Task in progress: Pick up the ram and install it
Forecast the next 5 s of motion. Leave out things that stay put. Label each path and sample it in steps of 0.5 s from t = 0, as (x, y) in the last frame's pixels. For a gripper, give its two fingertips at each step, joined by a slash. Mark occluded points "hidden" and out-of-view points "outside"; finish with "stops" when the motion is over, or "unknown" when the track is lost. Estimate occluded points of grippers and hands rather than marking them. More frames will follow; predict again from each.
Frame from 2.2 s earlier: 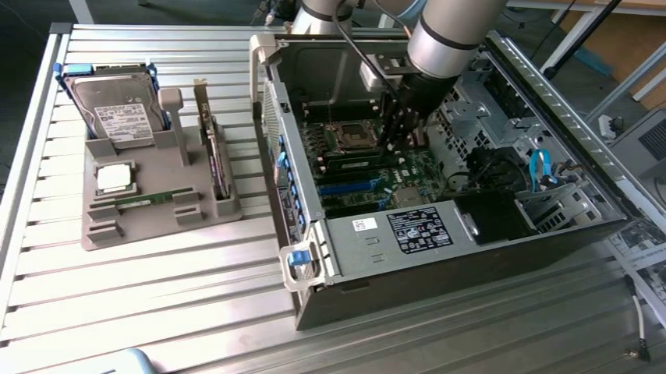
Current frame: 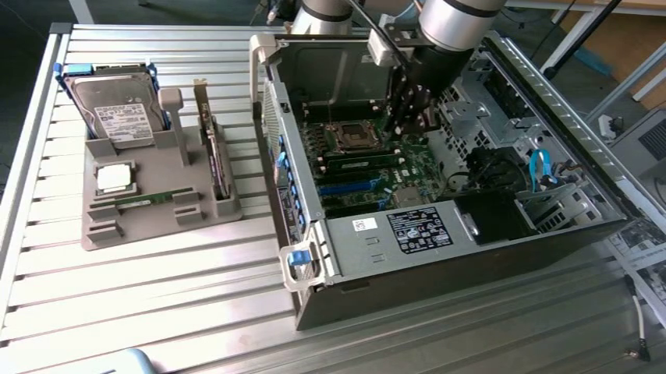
black robot gripper: (390, 134)/(387, 124) (391, 129)/(388, 118) (393, 126)/(390, 115) (394, 124)/(391, 114) (394, 123)/(391, 112) (394, 122)/(392, 114) (394, 121)/(392, 115) (394, 121)/(393, 117) (398, 121)/(397, 117) (407, 121)/(406, 117) (416, 121)/(415, 118)

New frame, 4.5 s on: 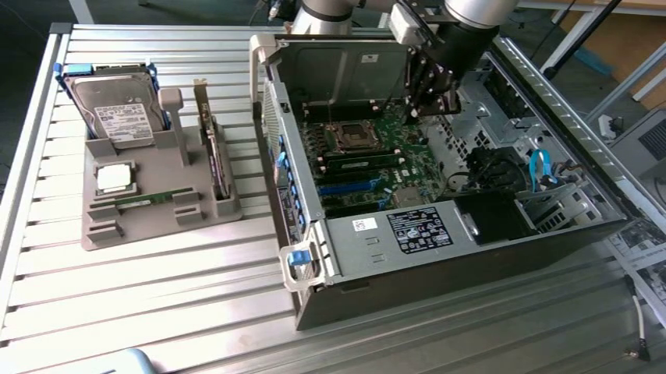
black robot gripper: (407, 121)/(406, 117) (416, 121)/(415, 118) (421, 122)/(420, 118) (421, 123)/(420, 119) (420, 125)/(419, 122) (418, 129)/(417, 126) (416, 133)/(415, 129) (414, 136)/(413, 133) (412, 140)/(411, 137) (410, 143)/(409, 140) (409, 146)/(408, 143)

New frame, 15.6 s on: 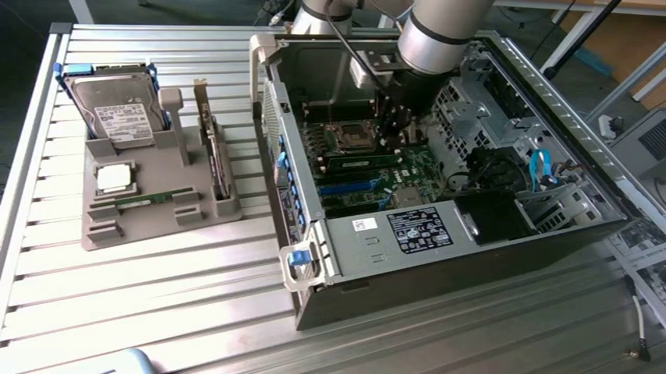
black robot gripper: (378, 150)/(377, 146) (366, 150)/(365, 147) (357, 152)/(356, 149) (355, 152)/(354, 149) (353, 152)/(352, 149) (351, 153)/(350, 149) (348, 154)/(347, 149) (347, 155)/(345, 150) stops

